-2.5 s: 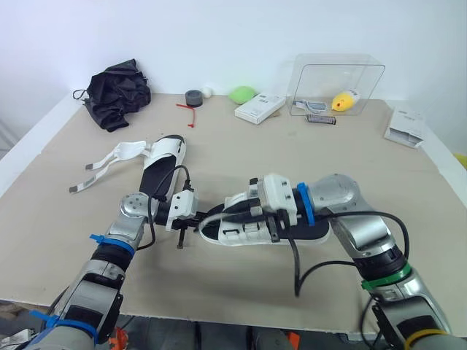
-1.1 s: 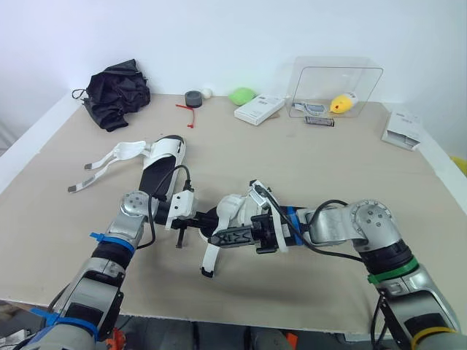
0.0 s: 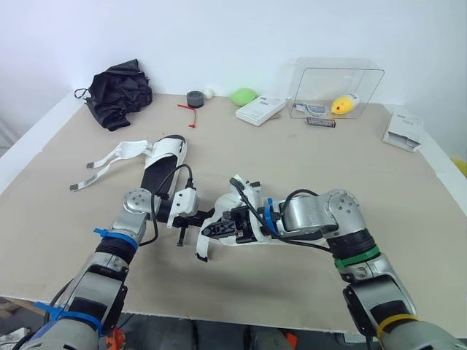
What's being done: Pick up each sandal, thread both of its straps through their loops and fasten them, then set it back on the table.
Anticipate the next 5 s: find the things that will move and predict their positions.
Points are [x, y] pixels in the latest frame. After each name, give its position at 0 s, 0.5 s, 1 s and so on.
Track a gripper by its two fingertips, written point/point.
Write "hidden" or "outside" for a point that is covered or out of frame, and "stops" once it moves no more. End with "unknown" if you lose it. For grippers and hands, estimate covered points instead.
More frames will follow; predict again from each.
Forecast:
right gripper: [201, 232]/[205, 233] [217, 218]/[220, 218] [232, 205]/[234, 203] [231, 211]/[233, 210] [230, 217]/[232, 216] [222, 223]/[224, 221] [222, 216]/[224, 215] [223, 210]/[226, 209] [224, 210]/[227, 209] [225, 209]/[228, 209] [227, 218]/[229, 217]

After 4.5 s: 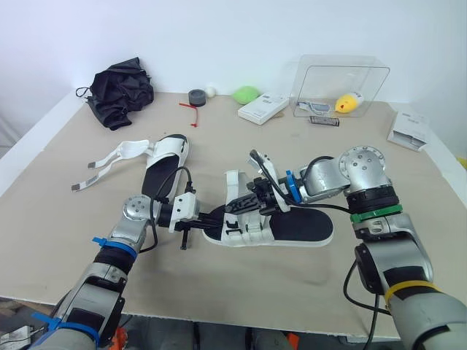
right gripper: [225, 209]/[228, 209] [227, 218]/[229, 217] [228, 226]/[231, 225] [228, 233]/[231, 231] [230, 242]/[233, 240] [232, 251]/[235, 248] [230, 254]/[232, 252] [232, 246]/[234, 243] [228, 239]/[230, 236] stops

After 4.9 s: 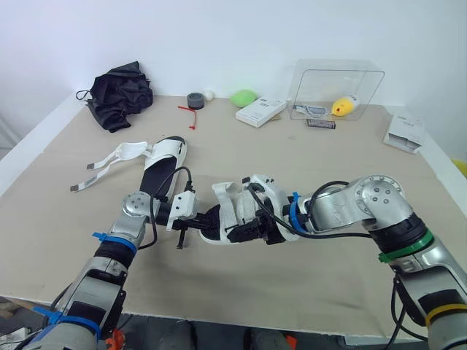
white and black sandal: [260, 216] [263, 216] [264, 214] [266, 217] [266, 217] [266, 217] [266, 217] [266, 217] [266, 217] [270, 215] [272, 214]
left gripper: [226, 225]/[227, 222] [229, 225]/[230, 222] [229, 225]/[230, 222] [232, 225]/[233, 222] [233, 226]/[234, 223] [233, 226]/[234, 223] [233, 226]/[234, 223] [233, 226]/[234, 223] [233, 226]/[234, 223] [237, 220]/[237, 217] [220, 209]/[220, 206]
right gripper: [227, 237]/[229, 235] [230, 239]/[232, 236] [228, 241]/[231, 238] [212, 216]/[215, 213] [218, 192]/[220, 190] [217, 209]/[219, 207] [216, 226]/[219, 224] [219, 229]/[220, 226] [237, 192]/[239, 186] [274, 211]/[282, 195] [275, 238]/[290, 213]

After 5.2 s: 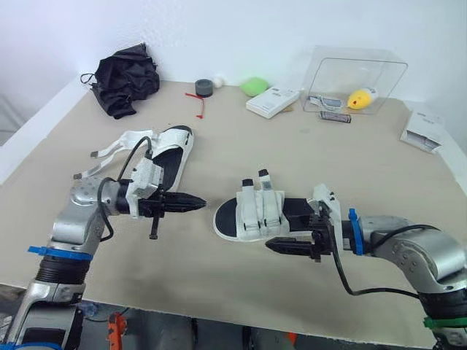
white and black sandal: [272, 214] [266, 214] [341, 187] [358, 182] [352, 180] stops
white and black sandal: [158, 163] [158, 163] [158, 163] [158, 163] [158, 163] [158, 163] [158, 163] [158, 163] [163, 163] [194, 172] [213, 203]
left gripper: [207, 204]/[207, 202] [199, 208]/[198, 206] [211, 196]/[210, 194] [216, 192]/[216, 190] [201, 182]/[200, 180] [185, 186]/[183, 184] [178, 168]/[175, 165] [173, 147]/[168, 144] [176, 147]/[173, 144] [213, 174]/[212, 170] [218, 223]/[216, 212]
right gripper: [265, 244]/[282, 217] [255, 228]/[266, 214] [324, 179]/[330, 173] [328, 171]/[346, 160] [301, 192]/[317, 182] [263, 195]/[277, 184] [243, 196]/[258, 180] [230, 196]/[246, 176] [231, 191]/[247, 171] [246, 189]/[262, 170] [267, 206]/[276, 195]

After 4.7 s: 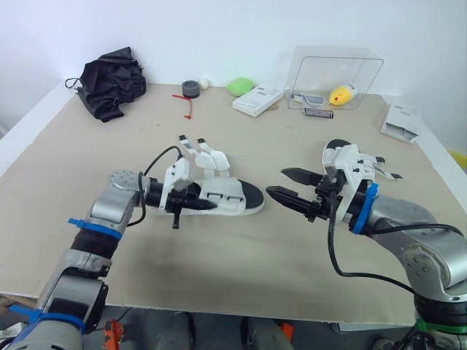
white and black sandal: [350, 179] [350, 179] [350, 179] [350, 179] [350, 179] [346, 179] [342, 179] [336, 179] [328, 179] stops
white and black sandal: [209, 191] [216, 210] [220, 218] [216, 217] [221, 211] [219, 212] [218, 214] [216, 215] stops
left gripper: [217, 206]/[215, 200] [219, 233]/[217, 220] [223, 244]/[219, 227] [220, 242]/[217, 225] [229, 233]/[225, 217] [227, 234]/[223, 218] [226, 236]/[222, 219] [223, 235]/[219, 218] [220, 235]/[217, 218] stops
right gripper: [266, 189]/[281, 171] [268, 218]/[273, 211] [247, 238]/[247, 234] [238, 231]/[238, 227] [247, 219]/[247, 216] [246, 222]/[246, 218] [244, 225]/[244, 221] [243, 227]/[243, 223] [239, 225]/[239, 222] stops

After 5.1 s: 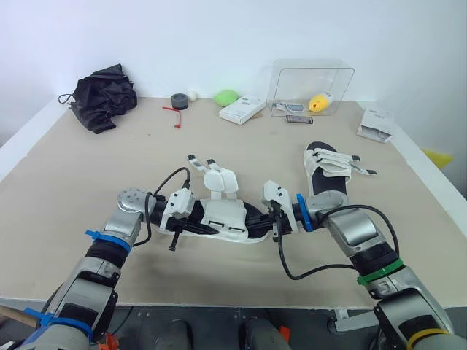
left gripper: [219, 233]/[216, 217] [207, 225]/[206, 208] [187, 198]/[188, 188] [202, 168]/[192, 180] [209, 157]/[199, 170] [209, 155]/[206, 158] [223, 150]/[221, 151] [216, 220]/[217, 209] [195, 268]/[202, 231] [216, 279]/[212, 266] [243, 262]/[239, 264]

